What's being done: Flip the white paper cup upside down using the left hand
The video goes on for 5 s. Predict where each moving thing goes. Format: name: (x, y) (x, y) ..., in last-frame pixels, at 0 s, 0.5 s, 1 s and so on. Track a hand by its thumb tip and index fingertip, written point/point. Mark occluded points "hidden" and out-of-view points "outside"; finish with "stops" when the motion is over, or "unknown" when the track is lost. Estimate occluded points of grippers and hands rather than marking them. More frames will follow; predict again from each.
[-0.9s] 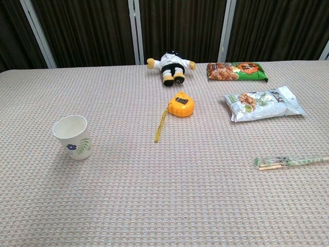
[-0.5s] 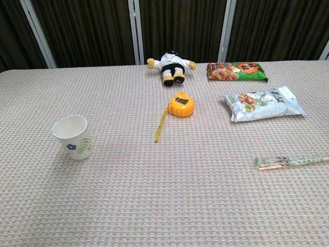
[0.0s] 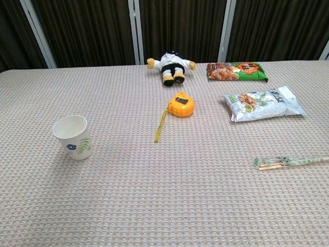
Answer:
white paper cup with floral print: (74, 138) (74, 138) (74, 138) (74, 138) (87, 135) (87, 139) (78, 142) (72, 142) (74, 143) (86, 137) (98, 137)
left robot hand: outside (0, 123)/(9, 80) (42, 140)/(61, 96) (71, 147)/(82, 116) (88, 141)/(93, 115) (85, 145)/(90, 122) (72, 151)/(80, 115) (67, 154)/(82, 114) (81, 157)/(93, 128) (101, 148)/(105, 123) (112, 144)/(115, 119)

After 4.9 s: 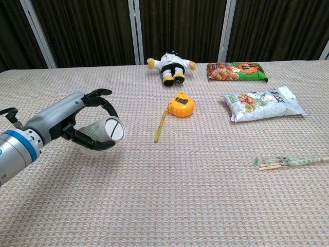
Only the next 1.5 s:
white paper cup with floral print: (100, 135) (89, 143) (77, 140) (78, 144)
left robot hand: (115, 143)/(118, 118) (101, 149)/(104, 124) (77, 148)/(81, 108) (29, 143)/(31, 77)

